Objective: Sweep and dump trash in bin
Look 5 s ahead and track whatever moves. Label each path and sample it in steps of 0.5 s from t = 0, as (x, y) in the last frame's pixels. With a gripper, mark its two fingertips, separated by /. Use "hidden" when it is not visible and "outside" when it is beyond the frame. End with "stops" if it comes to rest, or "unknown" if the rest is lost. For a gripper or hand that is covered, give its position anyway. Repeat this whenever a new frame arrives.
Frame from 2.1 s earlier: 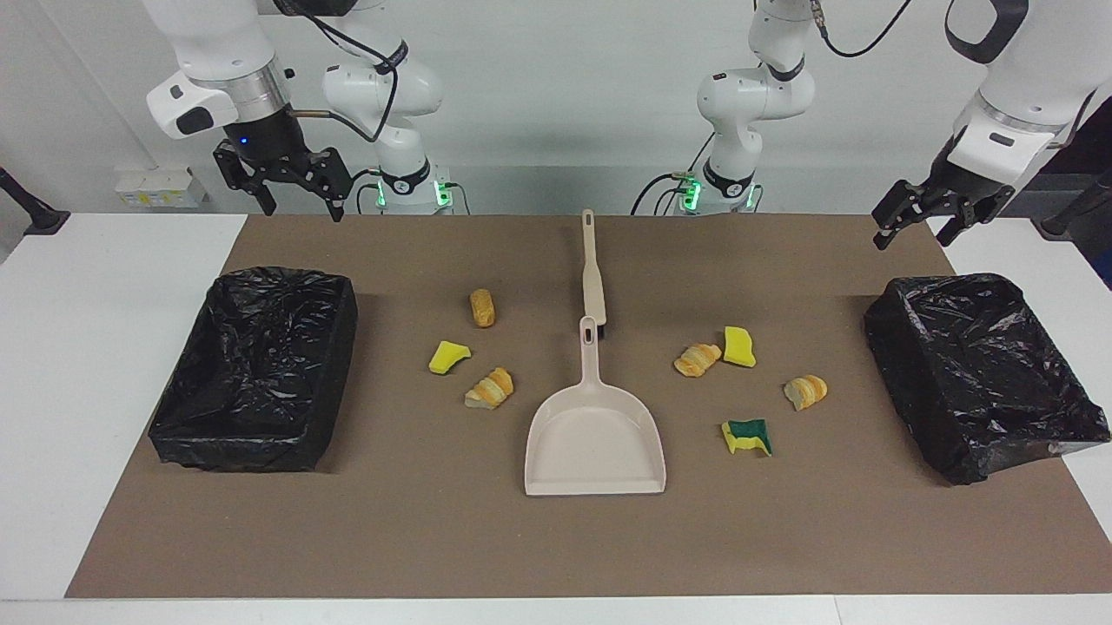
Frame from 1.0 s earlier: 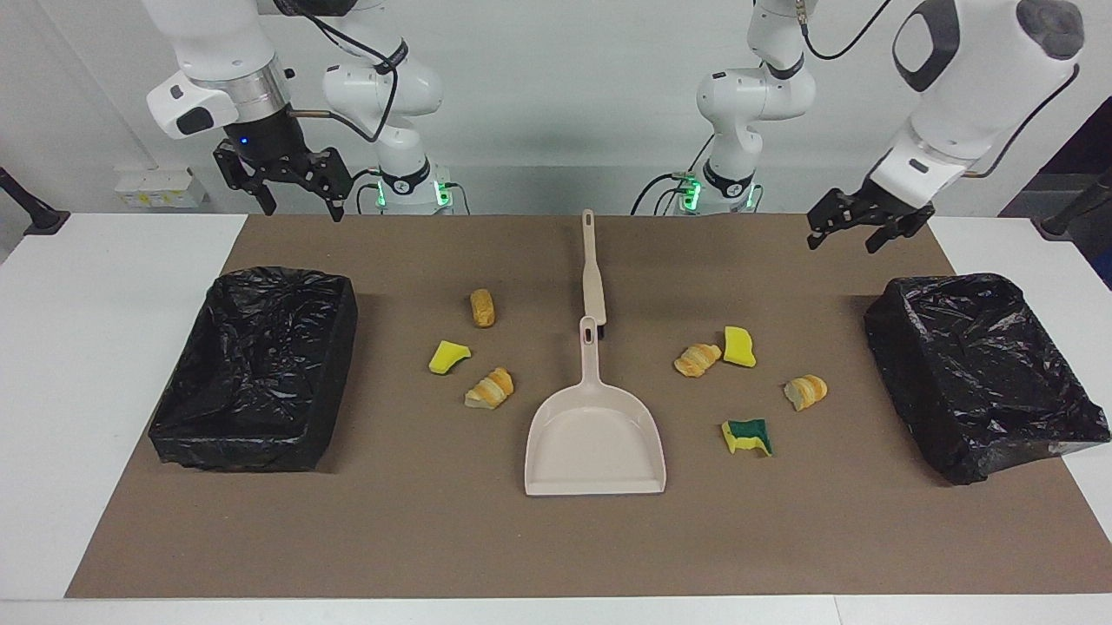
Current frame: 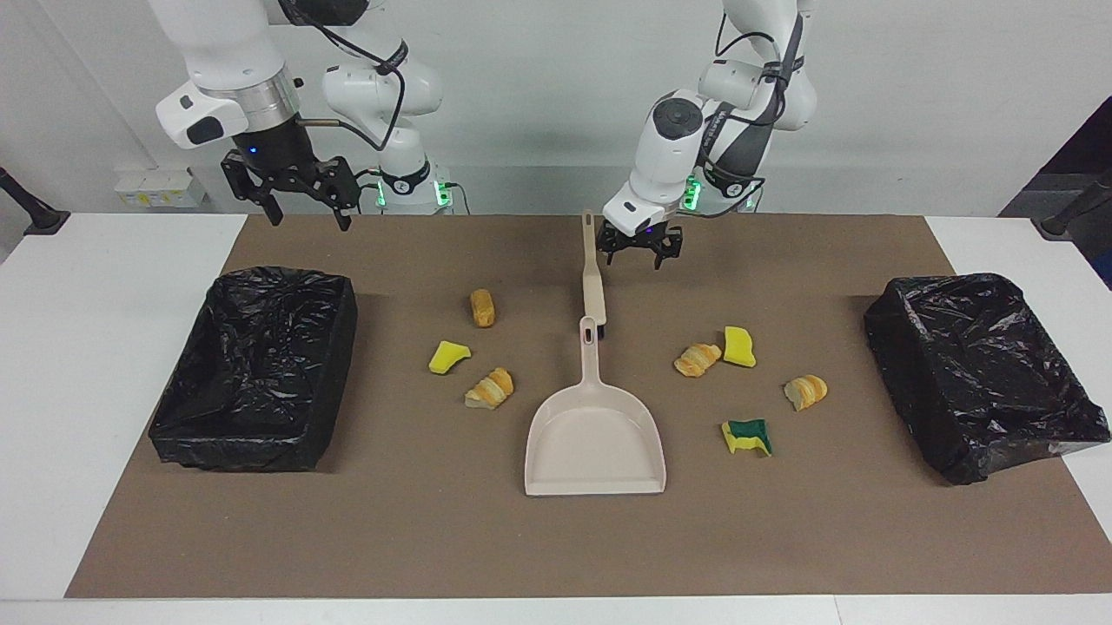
beige dustpan: (594, 432) (594, 432) (594, 432) (594, 432) (594, 432) (595, 432) (601, 432) (607, 432) (618, 416) (618, 388) (591, 375)
beige hand brush: (592, 278) (592, 278) (597, 280) (631, 290) (715, 307) (807, 338) (817, 352) (825, 366) (763, 366) (774, 388) (783, 415)
striped bread piece: (804, 391) (804, 391) (804, 391) (804, 391) (804, 391) (804, 391) (804, 391) (802, 390) (732, 377) (716, 375) (716, 375)
robot's left gripper: (608, 263)/(652, 267) (571, 251)/(612, 256) (584, 256)/(596, 257) (617, 252)/(629, 252) (694, 274)/(706, 273) (787, 306)/(800, 305) (822, 321)/(835, 320) (813, 335)/(826, 336) (745, 325)/(758, 328) (777, 345)/(791, 348) (794, 387)/(808, 392)
robot's right gripper: (281, 223)/(344, 228) (320, 262)/(384, 264) (405, 302)/(467, 302) (481, 338)/(540, 334) (558, 364)/(612, 360) (569, 364)/(617, 360) (573, 357)/(601, 355) (582, 355)/(599, 353) (560, 346)/(574, 338) (543, 346)/(551, 333) (514, 356)/(517, 342)

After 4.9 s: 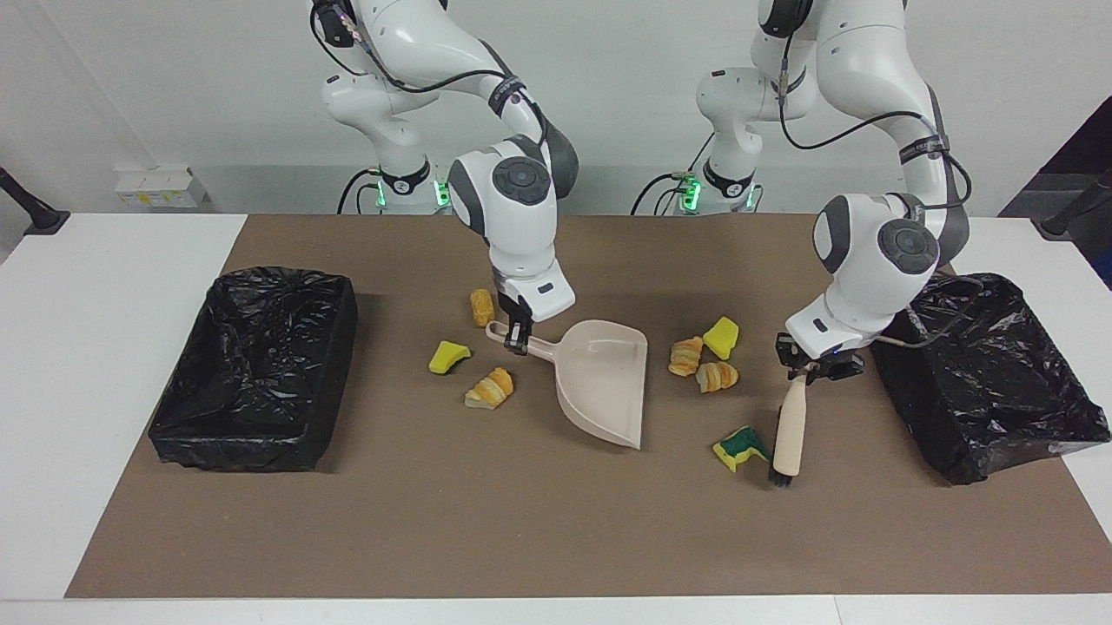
beige dustpan: (594, 375) (581, 374) stops
beige hand brush: (792, 422) (759, 397) (744, 373) (749, 353) (740, 341) (689, 342) (631, 344) (626, 343) (691, 354) (655, 354) (631, 349)
striped bread piece: (686, 354) (686, 354) (686, 354) (686, 354) (678, 354) (636, 350) (582, 343) (572, 344) (573, 344) (573, 344) (561, 352)
striped bread piece: (716, 375) (716, 375) (716, 375) (716, 375) (708, 374) (665, 372) (600, 371) (575, 373) stops
yellow sponge piece: (721, 337) (721, 337) (721, 337) (721, 337) (708, 336) (663, 333) (618, 330) (616, 336) (613, 340) (613, 340) (595, 337)
green and yellow sponge piece: (740, 450) (714, 425) (695, 407) (718, 401) (741, 404) (702, 410) (653, 410) (653, 398) (651, 398) (638, 398) (592, 398)
robot's left gripper: (793, 377)/(807, 381) (789, 370)/(801, 378) (757, 336)/(768, 344) (750, 304)/(763, 307) (732, 304)/(744, 303) (677, 314)/(689, 314) (606, 308)/(618, 310) (612, 303)/(624, 305) (683, 324)/(695, 322) (640, 322)/(652, 322) (613, 313)/(624, 313)
robot's right gripper: (521, 354)/(524, 340) (507, 360)/(508, 345) (497, 365)/(498, 351) stops

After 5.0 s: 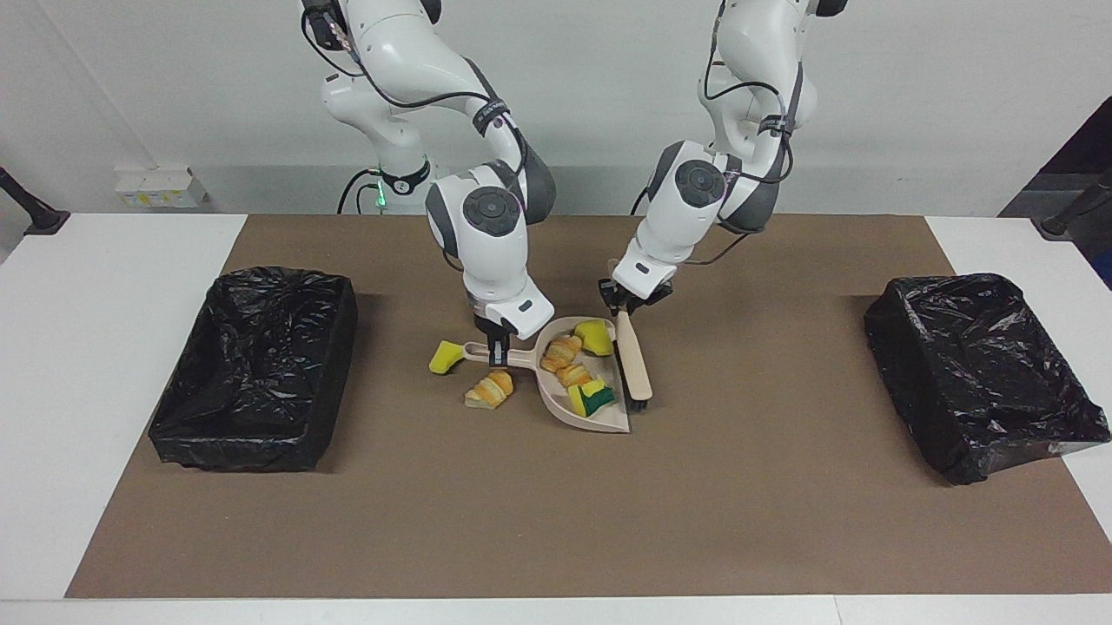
beige dustpan: (575, 371) (568, 371) (462, 359) (355, 343) (251, 317) (211, 314) (195, 305) (229, 323) (295, 357) (387, 401) (494, 456)
beige hand brush: (631, 349) (685, 361) (660, 321) (637, 288) (626, 282) stops
striped bread piece: (561, 352) (554, 354) (455, 339) (355, 320) (256, 294) (232, 298) (273, 320) hidden hidden (288, 328) (288, 328)
striped bread piece: (575, 377) (568, 378) (466, 367) (363, 351) (263, 324) (242, 330) (294, 345) hidden hidden hidden (314, 351)
yellow sponge piece: (594, 337) (587, 339) (496, 325) (402, 310) (303, 290) (275, 300) (305, 313) hidden hidden (316, 318) (316, 318)
green and yellow sponge piece: (591, 398) (584, 398) (476, 388) (368, 373) (266, 345) (237, 354) (256, 388) (264, 401) stops
robot's left gripper: (614, 314)/(625, 313) (662, 330)/(674, 328) (640, 286)/(652, 286) (620, 254)/(631, 254) (611, 262)/(640, 261) (684, 297)/(730, 295) (773, 299)/(826, 300) (812, 269)/(870, 270) stops
robot's right gripper: (500, 368)/(500, 353) (492, 373)/(492, 358) (403, 365)/(405, 349) (250, 322)/(259, 306) (129, 283)/(138, 268) (114, 284)/(125, 268) (112, 261)/(124, 245) (79, 232)/(95, 217) (190, 274)/(209, 263) (341, 321)/(362, 315) (477, 368)/(497, 366)

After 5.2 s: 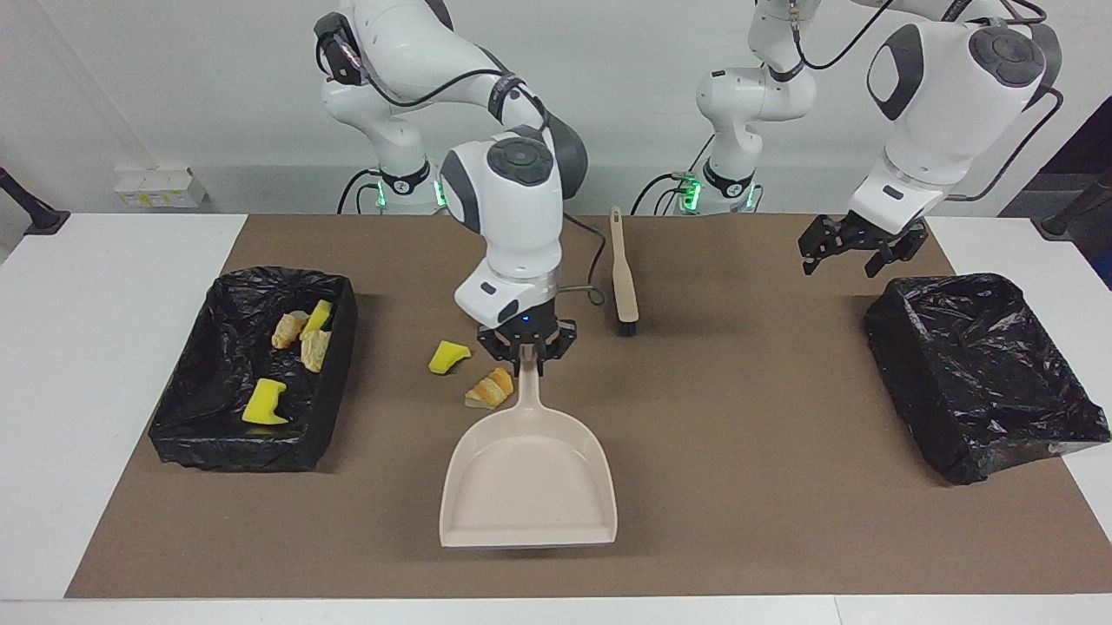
beige dustpan: (528, 474) (633, 464) (654, 442) (645, 440) (639, 443) (639, 443) (639, 443) (639, 443) (637, 444) (647, 454) (699, 482)
robot's left gripper: (811, 270)/(868, 272) (811, 270)/(868, 272) (811, 270)/(868, 272) (811, 270)/(868, 272) (811, 270)/(868, 271) (805, 279)/(864, 283) (724, 337)/(781, 343) (631, 363)/(682, 367) (613, 356)/(653, 361) (629, 362)/(645, 364) (685, 385)/(703, 388)
robot's right gripper: (514, 373)/(534, 373) (612, 374)/(630, 373) (644, 353)/(661, 352) (622, 364)/(643, 364) (579, 364)/(634, 367) (389, 324)/(451, 336) (294, 225)/(360, 236) (296, 188)/(358, 195) (297, 194)/(360, 198) stops

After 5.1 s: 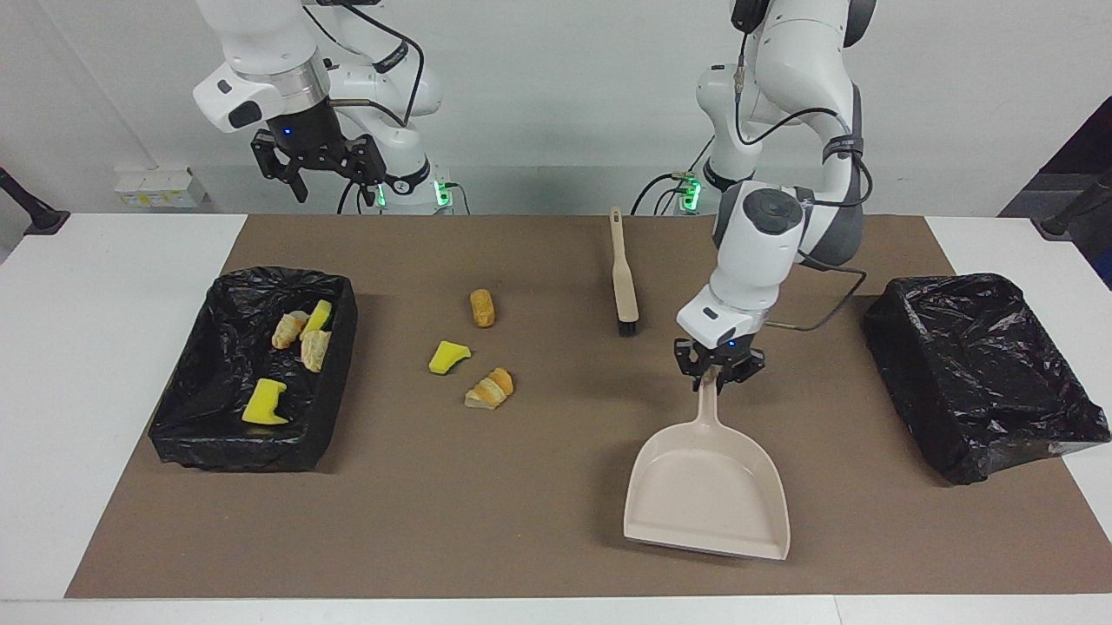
beige dustpan: (707, 486) (773, 486) (790, 452) (793, 413) (777, 397) (766, 394) (762, 395) (757, 399) (728, 407) (664, 401) (632, 382)
beige hand brush: (622, 279) (622, 279) (622, 279) (622, 279) (622, 279) (622, 279) (621, 279) (613, 281) (571, 288) (470, 278) (454, 268)
robot's left gripper: (702, 390)/(720, 392) (781, 393)/(799, 398) (841, 379)/(857, 391) (867, 365)/(878, 379) (858, 369)/(865, 384) (848, 368)/(855, 383) (847, 368)/(854, 383) (841, 368)/(849, 383) (808, 370)/(818, 384) (742, 364)/(749, 378) (711, 346)/(717, 360)
robot's right gripper: (308, 199)/(370, 203) (436, 187)/(493, 190) (557, 199)/(606, 200) (607, 231)/(651, 233) (595, 246)/(634, 249) (597, 246)/(626, 247) (607, 248)/(626, 249) (611, 252)/(623, 252) (577, 254)/(589, 255) (486, 240)/(498, 245) (474, 230)/(484, 237)

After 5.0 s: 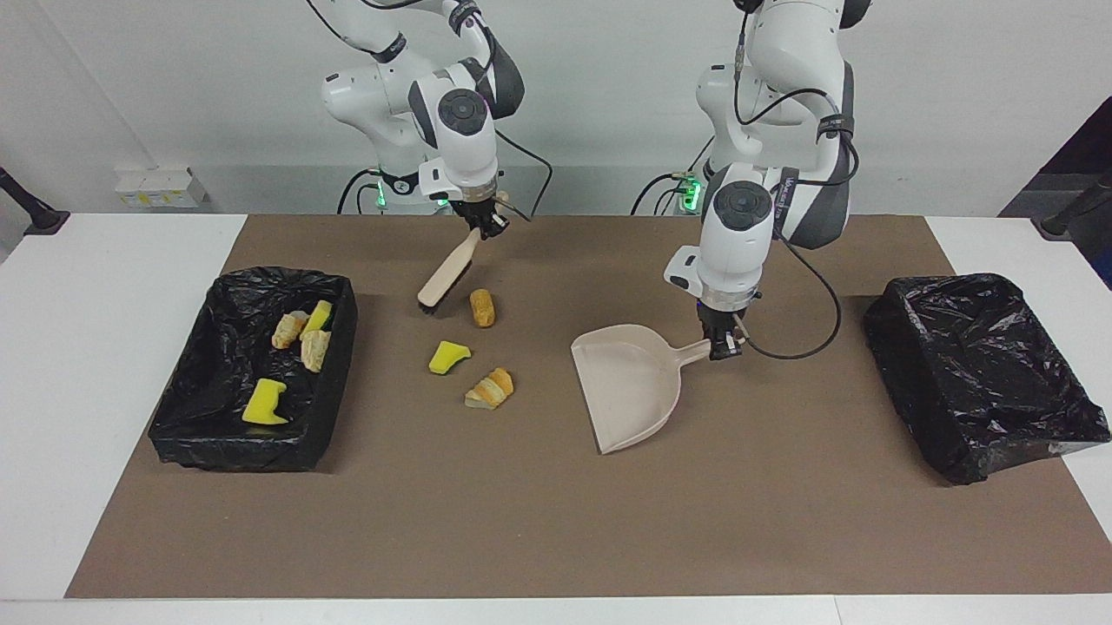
beige dustpan: (631, 382) (624, 369) (616, 361) (609, 365) (603, 361) (598, 360) (593, 364) (610, 377) (649, 391) (729, 385) (784, 375)
beige hand brush: (453, 267) (486, 307) (505, 339) (468, 353) (417, 371) (496, 347) (555, 317) (551, 300) (531, 287) (569, 272) (605, 266)
small brown bread roll: (483, 307) (513, 338) (536, 361) (537, 361) (536, 360) (581, 343) (606, 342) (623, 357) (659, 372) (738, 366) (792, 356)
yellow sponge piece: (448, 356) (448, 370) (448, 380) (448, 380) (451, 380) (541, 351) (599, 359) (625, 388) (664, 407) (746, 402) (803, 394)
striped bread piece: (490, 389) (494, 397) (497, 404) (499, 406) (499, 406) (544, 402) (576, 395) (600, 403) (638, 419) (717, 415) (773, 406)
robot's left gripper: (710, 345)/(717, 359) (704, 328)/(709, 342) (689, 328)/(695, 341) (683, 330)/(690, 343) (674, 315)/(682, 328) (668, 314)/(675, 327) (666, 320)/(673, 333) (680, 342)/(687, 355) (724, 356)/(732, 370) (814, 353)/(823, 368) (923, 335)/(932, 350)
robot's right gripper: (475, 231)/(485, 237) (504, 268)/(513, 274) (537, 298)/(548, 303) (470, 310)/(484, 311) (411, 325)/(424, 326) (485, 315)/(497, 314) (552, 276)/(564, 273) (549, 268)/(562, 266) (518, 246)/(531, 245) (561, 224)/(573, 225) (617, 234)/(628, 234)

